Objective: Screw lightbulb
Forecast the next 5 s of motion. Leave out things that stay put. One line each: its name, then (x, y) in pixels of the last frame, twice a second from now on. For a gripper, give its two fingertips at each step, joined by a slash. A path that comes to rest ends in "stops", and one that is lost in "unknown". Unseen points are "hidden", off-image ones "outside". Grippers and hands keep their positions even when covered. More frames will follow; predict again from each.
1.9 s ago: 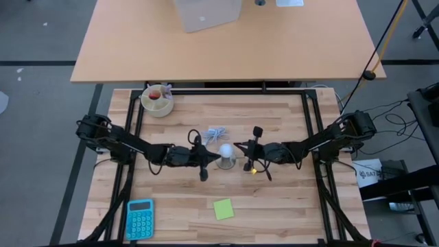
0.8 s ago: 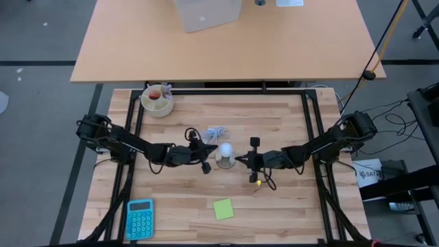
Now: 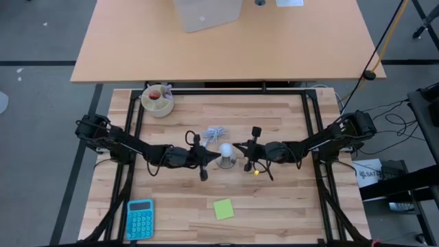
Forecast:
robot's left gripper: (221, 155)/(221, 155) (221, 153)/(221, 153) (218, 143)/(218, 143) (218, 148)/(218, 148) (220, 152)/(220, 152) (219, 144)/(219, 144) (216, 141)/(216, 141) (218, 159)/(218, 159) (219, 155)/(219, 155) (217, 152)/(217, 152) (216, 146)/(216, 146)
robot's right gripper: (233, 144)/(233, 144) (232, 148)/(232, 148) (233, 157)/(233, 157) (235, 145)/(235, 145) (231, 141)/(231, 141) (232, 147)/(232, 147) (233, 152)/(233, 152) (231, 142)/(231, 142) (229, 142)/(229, 142) (230, 148)/(230, 148) (231, 155)/(231, 155)

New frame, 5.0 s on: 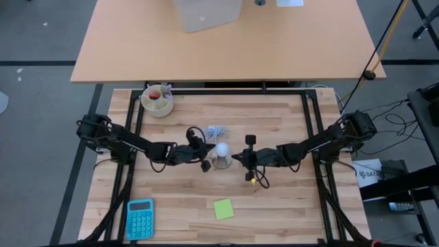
robot's left gripper: (216, 146)/(216, 146) (213, 152)/(213, 152) (218, 155)/(218, 155) (216, 152)/(216, 152) (212, 147)/(212, 147) (212, 156)/(212, 156) (216, 156)/(216, 157) (216, 155)/(216, 155) (214, 149)/(214, 149) (214, 150)/(214, 150) (217, 155)/(217, 155)
robot's right gripper: (231, 155)/(231, 155) (231, 146)/(231, 146) (228, 142)/(228, 142) (228, 147)/(228, 147) (230, 156)/(230, 156) (231, 147)/(231, 147) (229, 145)/(229, 145) (228, 147)/(228, 147) (229, 157)/(229, 157) (231, 151)/(231, 151) (228, 142)/(228, 142)

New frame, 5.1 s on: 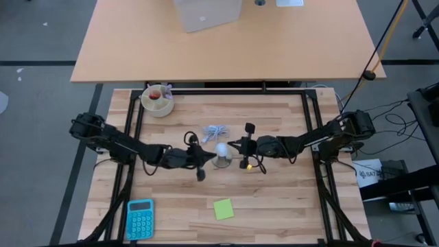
bundled white power cord: (215, 132) (215, 132) (216, 132) (216, 132) (215, 132) (215, 132) (228, 130) (231, 132) (232, 132) (232, 131) (232, 138)
robot's left gripper: (217, 155)/(217, 155) (217, 151)/(217, 151) (212, 144)/(212, 144) (212, 149)/(212, 149) (214, 153)/(214, 154) (216, 154)/(216, 154) (213, 142)/(213, 142) (212, 145)/(212, 145) (215, 151)/(215, 151) (216, 149)/(216, 149) (215, 147)/(215, 147)
robot's right gripper: (228, 142)/(228, 142) (228, 145)/(228, 145) (229, 154)/(229, 154) (229, 145)/(229, 145) (222, 141)/(222, 141) (223, 143)/(223, 143) (225, 150)/(225, 150) (227, 149)/(227, 149) (225, 139)/(225, 139) (225, 140)/(225, 140) (226, 143)/(226, 143)

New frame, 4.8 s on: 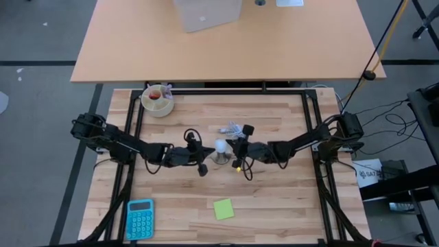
bundled white power cord: (233, 130) (232, 149) (231, 168) (230, 183) (231, 183) (231, 184) (230, 185) (230, 185) (230, 184) (229, 183) (227, 181)
robot's right gripper: (225, 142)/(225, 142) (226, 151)/(226, 151) (226, 155)/(226, 155) (228, 148)/(228, 148) (226, 144)/(226, 144) (226, 148)/(226, 148) (227, 153)/(227, 153) (226, 146)/(226, 146) (225, 146)/(225, 146) (226, 152)/(226, 152) (227, 159)/(227, 159)

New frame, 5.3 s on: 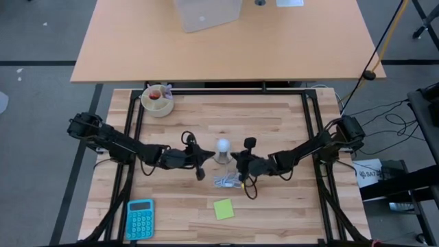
bundled white power cord: (227, 181) (227, 181) (226, 182) (214, 180) (203, 176) (204, 177) (206, 178) stops
robot's left gripper: (216, 153)/(216, 153) (218, 151)/(218, 151) (217, 148)/(217, 148) (216, 145)/(216, 145) (215, 146)/(215, 146) (214, 153)/(214, 154) (217, 151)/(220, 159) (218, 148)/(222, 157) (222, 149)/(226, 158) (229, 151)/(233, 159) (227, 147)/(231, 154)
robot's right gripper: (230, 153)/(230, 153) (229, 139)/(229, 139) (229, 142)/(229, 142) (229, 147)/(229, 147) (229, 152)/(229, 152) (231, 155)/(231, 155) stops

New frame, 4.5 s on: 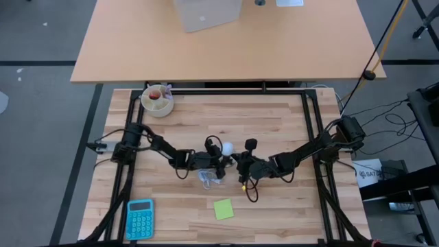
white light bulb: (226, 149) (225, 147) (224, 145) (224, 147) (224, 149) (224, 149) (224, 149) (224, 150) (226, 152) (227, 156) (228, 158)
robot's right gripper: (231, 154)/(231, 154) (231, 156)/(231, 156) (228, 155)/(229, 153) (224, 155)/(229, 146) (223, 155)/(229, 145) (224, 153)/(231, 140) (223, 151)/(229, 139) (222, 154)/(228, 141) (223, 155)/(227, 141) (223, 160)/(224, 146) (225, 167)/(223, 153)

